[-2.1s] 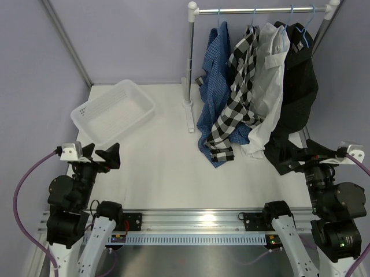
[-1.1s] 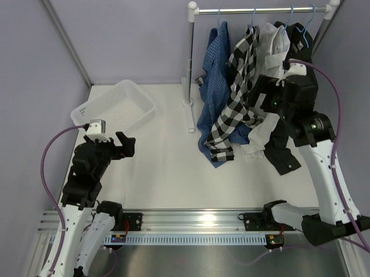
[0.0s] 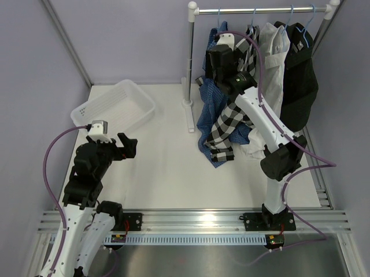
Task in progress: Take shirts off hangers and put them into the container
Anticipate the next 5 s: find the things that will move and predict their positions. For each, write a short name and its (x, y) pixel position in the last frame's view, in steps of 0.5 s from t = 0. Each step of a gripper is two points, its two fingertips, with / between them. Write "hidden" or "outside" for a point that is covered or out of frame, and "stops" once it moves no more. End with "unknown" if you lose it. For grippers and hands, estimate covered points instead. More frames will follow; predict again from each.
blue checked shirt: (217, 97) (217, 97) (217, 95) (221, 98) (227, 97) (230, 98) (211, 146) (207, 164) stops
light blue wire hanger: (219, 46) (220, 46) (222, 44) (225, 52) (232, 55) (232, 57) (202, 115) (192, 137) stops
robot's left gripper: (116, 140)/(136, 139) (117, 140)/(137, 139) (117, 140)/(137, 140) (117, 140)/(137, 140) (117, 140)/(137, 139) (117, 140)/(137, 140) (118, 133)/(138, 135) (160, 117)/(178, 124) (186, 110)/(201, 115) (194, 110)/(200, 112) (197, 110)/(200, 112)
robot's right gripper: (212, 68)/(225, 68) (221, 68)/(222, 68) (223, 65)/(223, 65) (236, 66)/(236, 66) (244, 83)/(244, 83) (258, 80)/(258, 80) (220, 136)/(220, 136) (213, 144)/(213, 144) stops

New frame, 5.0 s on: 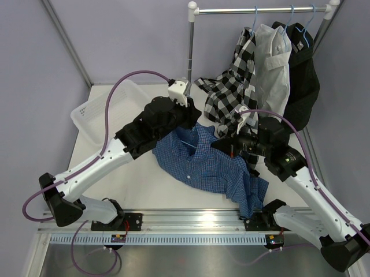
light blue wire hanger: (191, 136) (182, 135) (173, 134) (164, 133) (162, 133) (161, 133) (163, 130) (166, 127) (170, 130) (176, 136) (180, 141)
robot's left gripper: (196, 110)/(201, 112) (193, 111)/(194, 111) (176, 112)/(176, 112) (168, 112)/(169, 112) (167, 112)/(167, 112) (165, 111)/(165, 111) (162, 109)/(162, 109) (157, 110)/(157, 110) (162, 112)/(163, 112) (170, 114)/(171, 114) (178, 118)/(178, 118)
robot's right gripper: (213, 144)/(213, 144) (211, 145)/(216, 140) (214, 136)/(226, 128) (190, 142)/(204, 137) (179, 145)/(190, 143) (201, 139)/(201, 139) (227, 133)/(227, 133) (226, 139)/(226, 139) (223, 148)/(223, 148) (226, 150)/(236, 148) (227, 147)/(242, 140)

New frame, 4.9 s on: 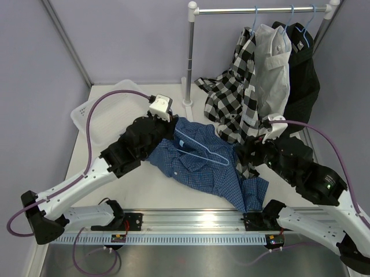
light blue wire hanger: (180, 141) (180, 142) (182, 142) (190, 141) (201, 141) (218, 131) (232, 110) (230, 88) (222, 52) (214, 50) (211, 51)
robot's left gripper: (177, 117)/(177, 117) (179, 119)/(179, 119) (179, 119)/(179, 119) (170, 116)/(191, 125) (156, 126)/(176, 136) (153, 136)/(174, 143) (143, 136)/(165, 141) stops
robot's right gripper: (233, 147)/(249, 141) (201, 153)/(212, 143) (200, 151)/(202, 150) (206, 152)/(206, 152) (214, 155)/(214, 155) (235, 148)/(235, 148) (255, 134)/(255, 134) (238, 102)/(238, 102) (225, 62)/(225, 62) (217, 67)/(217, 67) (215, 81)/(238, 78)

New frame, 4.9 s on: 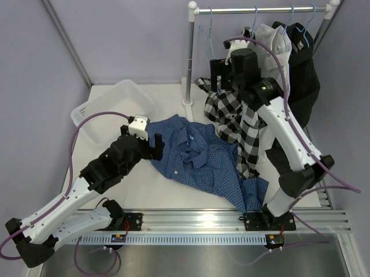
blue checked shirt: (199, 161) (199, 161) (199, 161) (199, 161) (197, 160) (187, 151) (181, 149) (176, 148) (171, 146) (170, 147) (170, 149)
robot's left gripper: (142, 138)/(164, 143) (179, 149)/(199, 159) (223, 176)/(242, 190) (227, 182)/(244, 192) (221, 187)/(221, 187) (192, 147)/(192, 147) (142, 117)/(142, 117) (126, 100)/(126, 100) (146, 126)/(146, 126) (170, 152)/(172, 152) (159, 145)/(181, 144)
robot's right gripper: (212, 80)/(233, 77) (241, 116)/(264, 114) (252, 130)/(274, 131) (257, 131)/(280, 134) (257, 131)/(278, 134) (255, 132)/(277, 134) (254, 132)/(275, 134) (253, 131)/(274, 134) (247, 134)/(268, 136) (244, 136)/(265, 138) (243, 138)/(263, 138)

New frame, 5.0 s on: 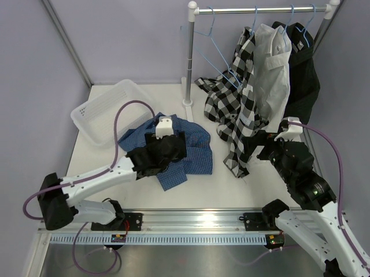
blue checked shirt: (170, 149) (170, 149) (170, 148) (165, 136) (148, 110) (108, 77) (92, 66) (95, 65) (103, 83) (113, 108) (117, 111)
robot's left gripper: (160, 146)/(181, 145) (142, 150)/(162, 145) (151, 157)/(170, 153) (164, 152)/(165, 151) (150, 119)/(151, 119) (88, 48)/(90, 47) (71, 19)/(73, 18) (76, 25)/(78, 25) (97, 99)/(98, 98) (107, 108)/(108, 108) (114, 114)/(118, 113)
robot's right gripper: (243, 137)/(263, 138) (240, 139)/(260, 139) (238, 140)/(258, 140) (236, 142)/(255, 141) (236, 142)/(255, 141) (233, 143)/(252, 141) (230, 144)/(249, 142) (228, 145)/(246, 143) (226, 150)/(243, 148) stops

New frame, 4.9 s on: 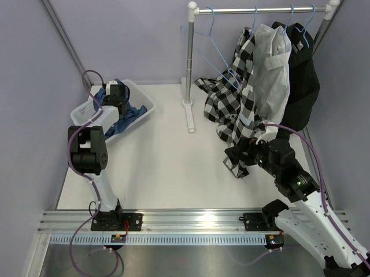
black and white plaid shirt: (235, 105) (235, 105) (235, 105) (235, 105) (235, 105) (237, 99) (239, 98) (239, 122) (237, 139) (232, 132) (223, 120)
light blue wire hanger: (251, 45) (251, 45) (251, 45) (251, 45) (252, 45) (255, 40) (257, 49) (253, 96) (241, 120) (230, 94) (220, 73)
robot's left gripper: (114, 114)/(117, 113) (104, 104)/(122, 96) (95, 108)/(118, 103) (113, 131)/(133, 129) stops
robot's right gripper: (226, 150)/(243, 148) (227, 148)/(244, 145) (234, 101)/(257, 101) (235, 62)/(258, 64) (246, 64)/(257, 65) (253, 61)/(253, 61) (269, 67)/(269, 67) (263, 124)/(263, 124) (248, 143)/(248, 143) (245, 106)/(245, 106) (221, 111)/(221, 111)

